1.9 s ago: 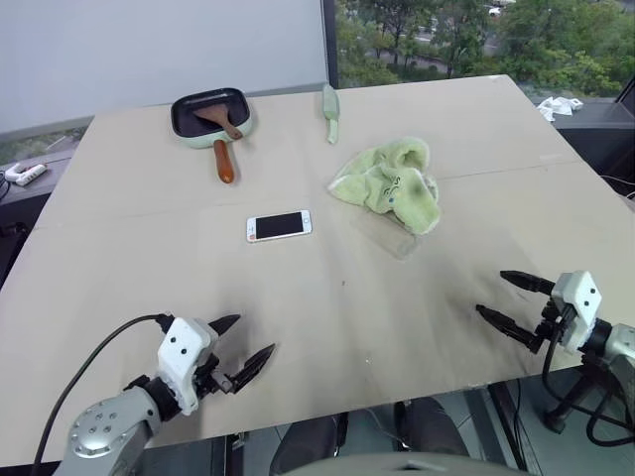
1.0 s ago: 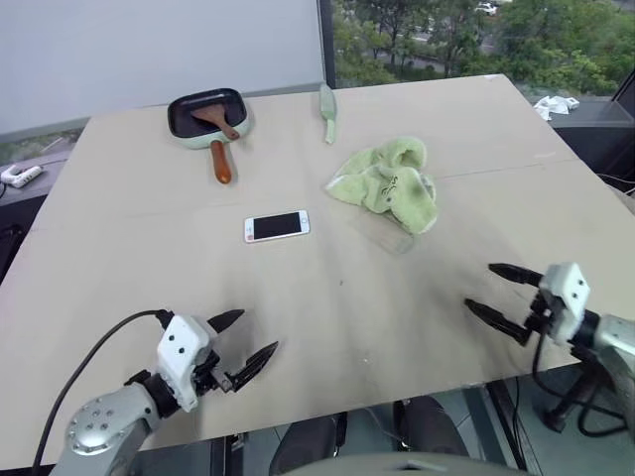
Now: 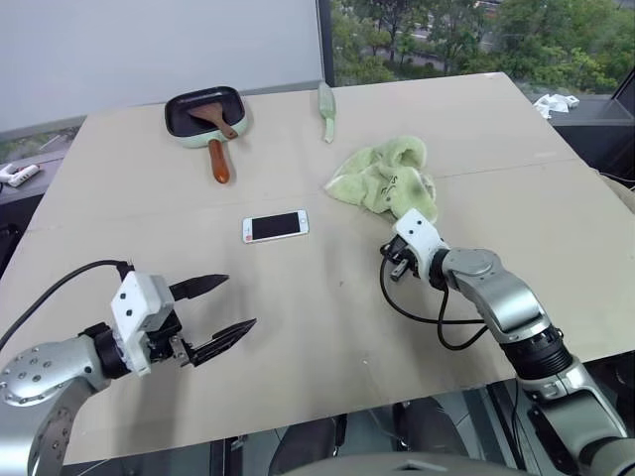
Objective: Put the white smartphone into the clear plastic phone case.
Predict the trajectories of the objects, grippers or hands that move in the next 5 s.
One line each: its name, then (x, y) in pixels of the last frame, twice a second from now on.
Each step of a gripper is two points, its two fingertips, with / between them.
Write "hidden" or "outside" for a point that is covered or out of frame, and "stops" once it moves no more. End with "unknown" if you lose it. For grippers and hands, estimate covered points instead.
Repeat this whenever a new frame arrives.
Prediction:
white smartphone: (275, 225) (275, 225) (275, 225) (274, 225) (272, 225) (270, 224) (272, 227) (282, 239) (358, 283) (369, 291) (376, 297)
clear plastic phone case: (382, 231) (375, 257) (368, 283) (363, 298) (360, 298) (357, 297) (357, 297) (362, 298) (362, 298) (367, 298) (367, 298)
left gripper: (229, 277)/(257, 319) (226, 274)/(254, 316) (223, 271)/(250, 313) (225, 254)/(250, 291) (248, 229)/(268, 263) (267, 210)/(282, 240) (268, 215)/(281, 240) (284, 228)/(290, 254) (360, 266)/(362, 302) (369, 274)/(377, 311) (376, 278)/(384, 323)
right gripper: (393, 230)/(380, 249) (391, 245)/(384, 276) (389, 260)/(388, 303) (396, 260)/(394, 310) (416, 250)/(403, 297) (432, 242)/(410, 288) (431, 235)/(408, 282) (431, 235)/(408, 281) (435, 263)/(416, 310) (438, 274)/(423, 324) (436, 274)/(421, 324)

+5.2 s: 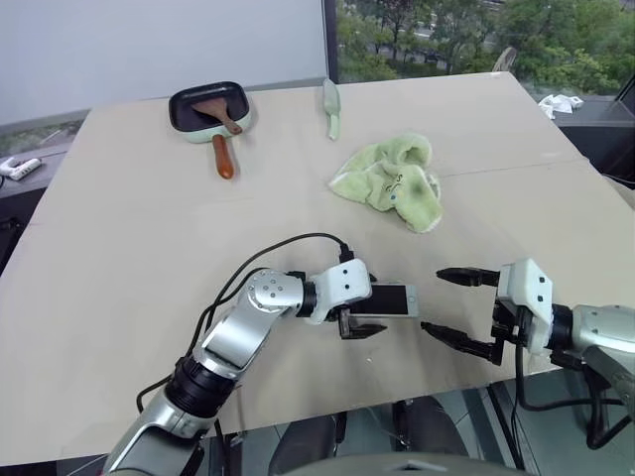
left gripper: (378, 280)/(387, 327) (371, 248)/(383, 295) (332, 259)/(343, 304) (300, 271)/(310, 313) (312, 268)/(320, 311) (324, 266)/(330, 309) (331, 265)/(336, 308) (340, 264)/(344, 307) (343, 263)/(348, 301) (349, 267)/(353, 298) (351, 271)/(354, 304)
right gripper: (436, 274)/(420, 324) (426, 271)/(410, 322) (394, 272)/(383, 310) (367, 280)/(363, 294) (363, 285)/(360, 296) (358, 291)/(357, 298) (353, 294)/(353, 299) stops

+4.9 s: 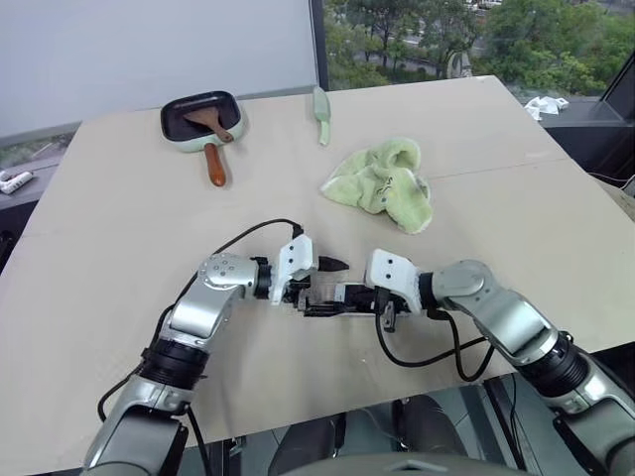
white smartphone: (373, 298) (373, 298) (374, 299) (374, 299) (376, 300) (376, 301) (372, 301) (370, 301) (365, 300) (358, 300) (352, 299)
left gripper: (350, 267)/(354, 307) (354, 288)/(354, 293) (352, 289)/(352, 293) (352, 289)/(352, 293) (351, 287)/(351, 291) (352, 286)/(352, 290) (353, 276)/(353, 280) (319, 286)/(319, 290) (311, 287)/(311, 291) (306, 285)/(306, 289) (293, 276)/(293, 279)
right gripper: (349, 296)/(349, 300) (349, 296)/(349, 300) (352, 292)/(352, 297) (353, 279)/(353, 284) (414, 298)/(414, 302) (414, 297)/(414, 300) (410, 297)/(410, 300) (407, 296)/(407, 300) (406, 295)/(406, 299) stops

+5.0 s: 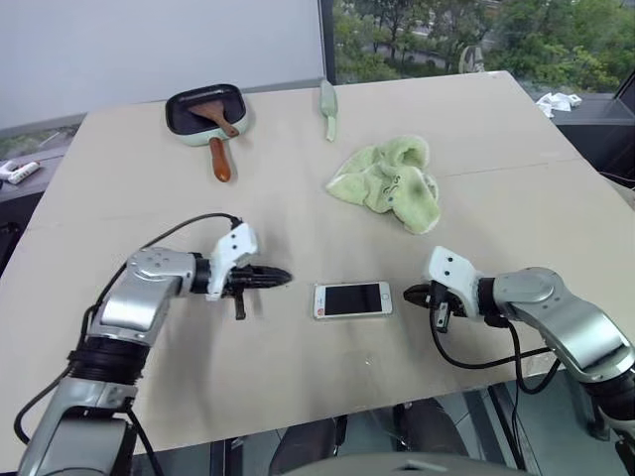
white smartphone: (352, 299) (352, 299) (353, 299) (353, 300) (353, 300) (353, 300) (354, 300) (355, 300) (366, 299) stops
clear plastic phone case: (351, 301) (351, 301) (352, 301) (353, 302) (353, 302) (353, 302) (354, 302) (354, 302) (365, 300) stops
left gripper: (293, 276)/(293, 279) (347, 305)/(347, 309) (345, 314)/(345, 318) (344, 312)/(344, 316) (343, 310)/(343, 314) (343, 308)/(343, 312) (329, 301)/(329, 305) (302, 288)/(302, 292) (325, 298)/(325, 302) (328, 298)/(328, 301) (334, 289)/(334, 293)
right gripper: (403, 293)/(403, 297) (401, 293)/(401, 297) (401, 294)/(401, 297) (386, 298)/(386, 302) (370, 302)/(370, 306) (354, 304)/(354, 308) (358, 304)/(358, 308) (359, 302)/(359, 306) (383, 275)/(383, 279) (389, 287)/(389, 291) (386, 288)/(386, 292)

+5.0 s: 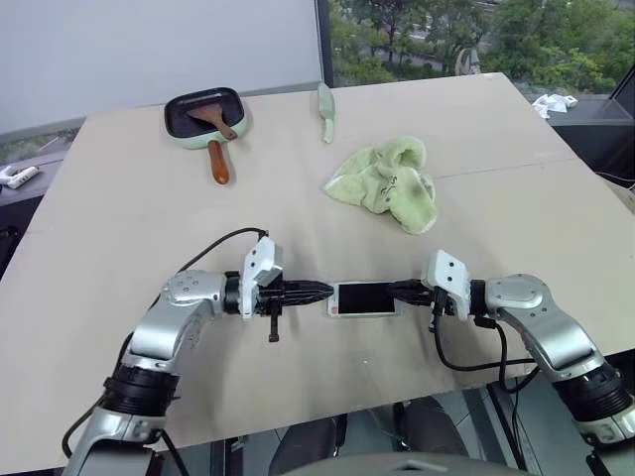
left gripper: (334, 289)/(334, 293) (347, 300)/(347, 303) (345, 301)/(345, 304) (342, 302)/(342, 306) (342, 302)/(342, 306) (342, 302)/(342, 306) (342, 302)/(342, 306) (339, 303)/(339, 307) stops
right gripper: (386, 288)/(386, 292) (391, 292)/(391, 296) (396, 291)/(396, 295) (414, 287)/(414, 291) (399, 294)/(399, 298) (398, 294)/(398, 298) (395, 293)/(395, 297) (387, 288)/(387, 292) (384, 287)/(384, 291) (387, 286)/(387, 290) (385, 292)/(385, 296)

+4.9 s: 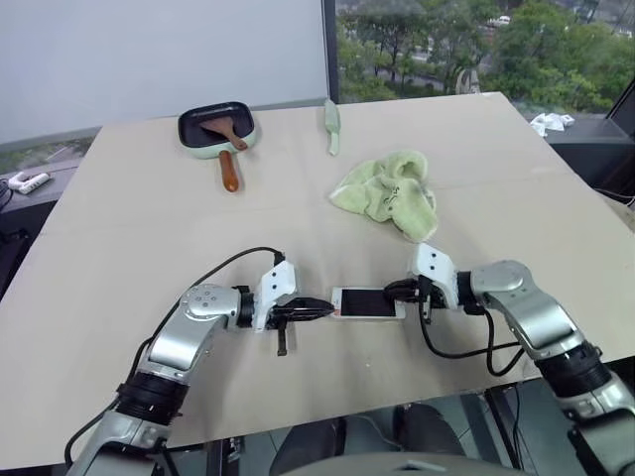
left gripper: (334, 306)/(334, 310) (338, 300)/(338, 304) (339, 300)/(339, 304) (337, 301)/(337, 305) (335, 301)/(335, 305) (334, 300)/(334, 304) (336, 294)/(336, 298) (338, 288)/(338, 292) (340, 285)/(340, 289) stops
right gripper: (383, 289)/(383, 293) (395, 303)/(395, 307) (403, 307)/(403, 311) (400, 309)/(400, 313) (397, 311)/(397, 315) (394, 312)/(394, 316) (393, 311)/(393, 315) (391, 310)/(391, 314) (394, 307)/(394, 311) (402, 302)/(402, 306) (409, 305)/(409, 309)

